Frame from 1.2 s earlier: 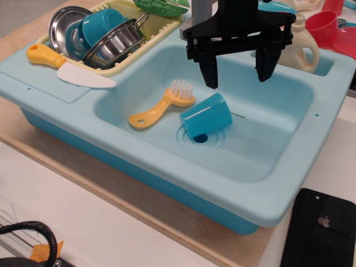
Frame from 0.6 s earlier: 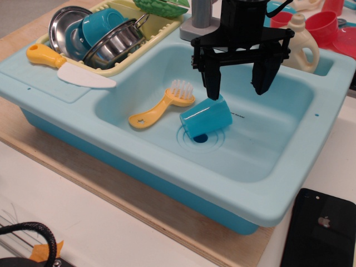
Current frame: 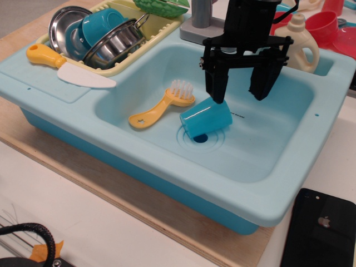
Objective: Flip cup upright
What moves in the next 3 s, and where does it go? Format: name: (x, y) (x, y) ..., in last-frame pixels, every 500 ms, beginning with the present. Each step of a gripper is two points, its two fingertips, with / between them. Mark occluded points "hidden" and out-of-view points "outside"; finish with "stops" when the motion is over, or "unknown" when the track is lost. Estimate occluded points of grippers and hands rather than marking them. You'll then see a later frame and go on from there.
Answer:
blue plastic cup: (207, 116) (207, 116) (207, 116) (204, 118) (225, 107) (246, 96) (240, 113)
black robot gripper: (219, 102)/(259, 99) (207, 103)/(246, 99) (196, 115)/(234, 110) (195, 121)/(224, 115) (214, 107)/(231, 101) (231, 99)/(242, 92) (224, 111)/(248, 102)

